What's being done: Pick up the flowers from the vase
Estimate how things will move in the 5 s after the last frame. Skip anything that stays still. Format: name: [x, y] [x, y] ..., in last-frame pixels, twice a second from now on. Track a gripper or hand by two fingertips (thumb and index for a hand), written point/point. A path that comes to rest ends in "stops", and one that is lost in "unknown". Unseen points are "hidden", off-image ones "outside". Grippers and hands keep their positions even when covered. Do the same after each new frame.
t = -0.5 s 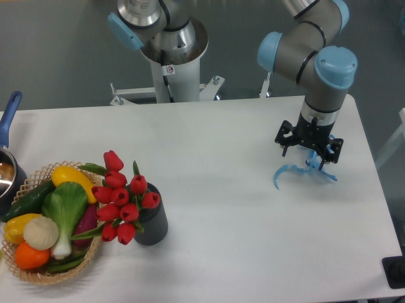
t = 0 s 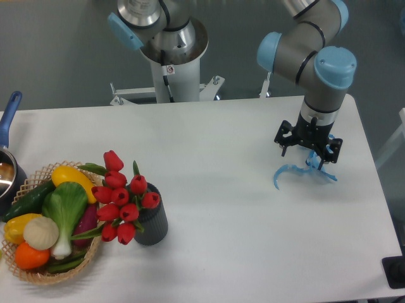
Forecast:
red tulip bouquet: [121, 200] [121, 200] [121, 200] [121, 200] [121, 200] [121, 200] [121, 200] [119, 199] [117, 199] [112, 197] [112, 188]
gripper: [318, 166]/[285, 154] [318, 171]/[283, 160] [298, 181]/[261, 167] [273, 178]/[234, 160] [249, 179]/[212, 157] [202, 184]/[170, 159] [161, 196]/[135, 167] [148, 215]/[125, 184] [136, 213]/[118, 187] [126, 206]/[123, 201] [126, 200]/[122, 196]

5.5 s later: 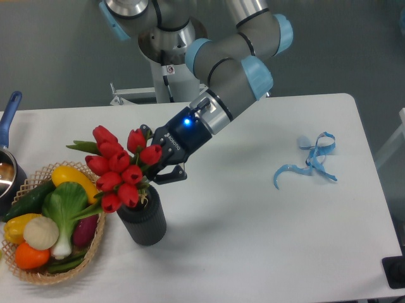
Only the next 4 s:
red tulip bouquet: [120, 172] [134, 153] [152, 132] [175, 117] [227, 131] [274, 155] [303, 175] [297, 185] [280, 191]
dark ribbed cylindrical vase: [142, 213] [142, 213] [142, 213] [142, 213] [142, 213] [142, 213] [140, 208] [130, 192] [123, 184]
human hand: outside outside outside outside outside outside [124, 248]/[167, 235] [122, 219]/[156, 207] [121, 223]/[149, 212]
gripper: [129, 184]/[126, 179] [141, 174]/[137, 169] [150, 154]/[145, 148] [167, 143]/[162, 137] [217, 144]/[213, 141] [272, 167]/[267, 165] [310, 166]/[305, 165] [307, 169]/[301, 169] [287, 171]/[282, 169]

